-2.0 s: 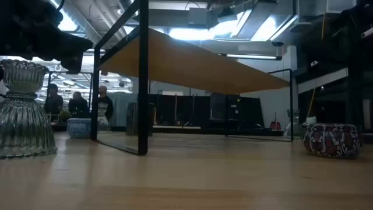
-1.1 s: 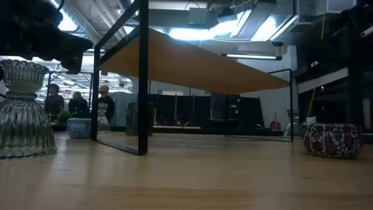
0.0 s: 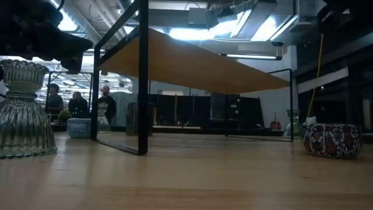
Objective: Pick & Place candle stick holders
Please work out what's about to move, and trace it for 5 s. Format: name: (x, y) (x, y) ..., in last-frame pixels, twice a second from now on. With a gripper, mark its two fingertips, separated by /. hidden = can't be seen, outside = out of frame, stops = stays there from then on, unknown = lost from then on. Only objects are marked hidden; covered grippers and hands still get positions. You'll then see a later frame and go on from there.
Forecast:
robot's right gripper: outside outside outside outside outside outside outside (273, 25)/(273, 25) (276, 48)/(277, 48) (287, 45)/(287, 45) (297, 53)/(297, 53)

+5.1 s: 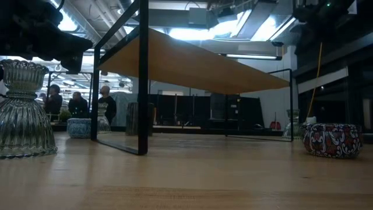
robot's right gripper: (298, 54)/(298, 54) (302, 62)/(304, 63) (298, 66)/(307, 69) (298, 70)/(310, 72) (302, 84)/(314, 86) (299, 96)/(311, 96) (292, 104)/(304, 104) (291, 112)/(303, 110) (289, 115)/(301, 113) (289, 117)/(301, 116) (286, 117)/(298, 116)

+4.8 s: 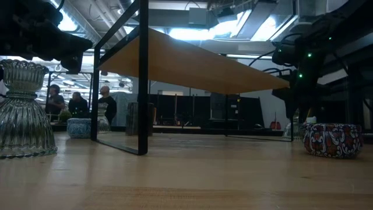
ribbed glass candlestick holder: (294, 125) (294, 125) (294, 125) (292, 119) (287, 97) (276, 76) (262, 63) (248, 60) (237, 59) (233, 67) (231, 65)
robot's right gripper: (288, 118)/(300, 117) (287, 117)/(296, 116) (287, 117)/(296, 116) (287, 110)/(296, 109) (283, 88)/(291, 87) (274, 66)/(280, 66) (262, 43)/(267, 45) (245, 29)/(248, 35) (232, 47)/(235, 52) (231, 56)/(234, 59) (228, 53)/(230, 55)

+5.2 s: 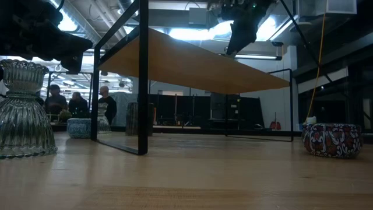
ribbed glass candlestick holder: (230, 65) (232, 69) (234, 70) (234, 70) (234, 70) (234, 70) (230, 64) (226, 57) (217, 55) (208, 54) (200, 52)
robot's right gripper: (227, 53)/(230, 55) (229, 60)/(232, 62) (231, 62)/(234, 63) (231, 63)/(234, 64) (231, 63)/(235, 64) (231, 63)/(234, 64) (224, 49)/(225, 52) (223, 46)/(224, 49) (216, 37)/(216, 41) (198, 37)/(198, 41) (198, 42)/(198, 45)

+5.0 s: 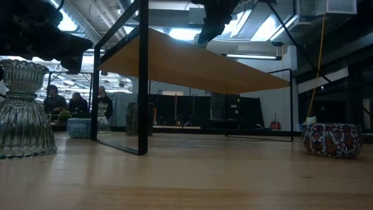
ribbed glass candlestick holder: (200, 52) (201, 52) (202, 49) (204, 42) (206, 38) (205, 39) (200, 43) (199, 44) (210, 35) (217, 37) (223, 37)
robot's right gripper: (198, 42)/(198, 45) (199, 42)/(199, 46) (201, 31)/(200, 35) (203, 26)/(202, 30) (204, 24)/(202, 29) (205, 31)/(204, 35) (197, 30)/(197, 34) (197, 32)/(197, 36) (207, 21)/(205, 26) (220, 25)/(217, 29) (224, 24)/(219, 29)

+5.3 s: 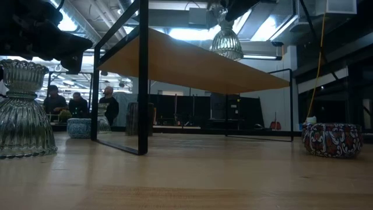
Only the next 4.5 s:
ribbed glass candlestick holder: (226, 37) (220, 42) (216, 47) stops
robot's right gripper: (224, 21)/(219, 26) (215, 25)/(211, 30) (214, 34)/(211, 38) (214, 36)/(211, 40) (214, 35)/(211, 40) (213, 32)/(210, 38) (211, 28)/(208, 36) (215, 12)/(211, 23) outside/(234, 2) (275, 2)/(259, 16)

